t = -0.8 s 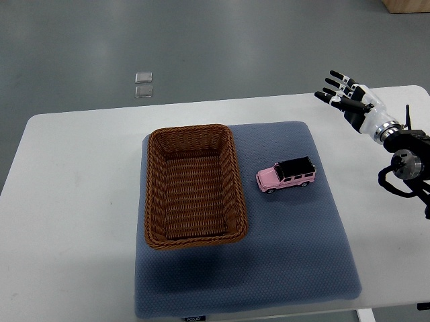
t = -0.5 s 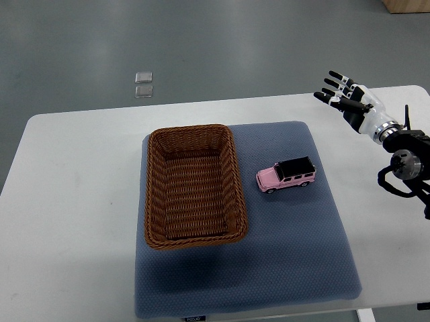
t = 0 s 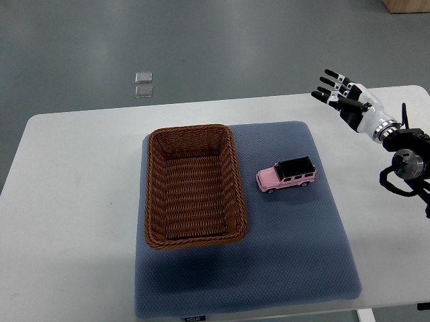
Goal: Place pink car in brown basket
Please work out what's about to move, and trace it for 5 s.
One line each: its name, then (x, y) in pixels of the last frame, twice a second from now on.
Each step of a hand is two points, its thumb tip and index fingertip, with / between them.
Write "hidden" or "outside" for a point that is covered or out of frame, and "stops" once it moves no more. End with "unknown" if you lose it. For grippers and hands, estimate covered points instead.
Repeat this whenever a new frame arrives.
pink toy car: (286, 175) (286, 175) (286, 175) (286, 175) (286, 175) (286, 175) (285, 175) (284, 169) (284, 140) (234, 128) (191, 159)
white and black robot hand: (312, 94)/(325, 71) (313, 92)/(326, 69) (303, 102)/(312, 72) (289, 132)/(277, 96) (290, 159)/(258, 125) (301, 174)/(263, 148) (303, 181)/(268, 157) (303, 178)/(275, 155) (304, 149)/(280, 125) (255, 135)/(230, 110) (213, 163)/(184, 142)

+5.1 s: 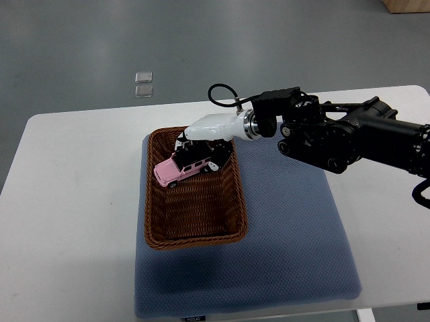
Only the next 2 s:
pink toy car: (184, 166) (191, 176) stops
white and black robot hand: (206, 169)/(177, 149) (214, 173)/(176, 145) (248, 112)/(240, 74) (286, 79)/(301, 44) (312, 85)/(335, 64)

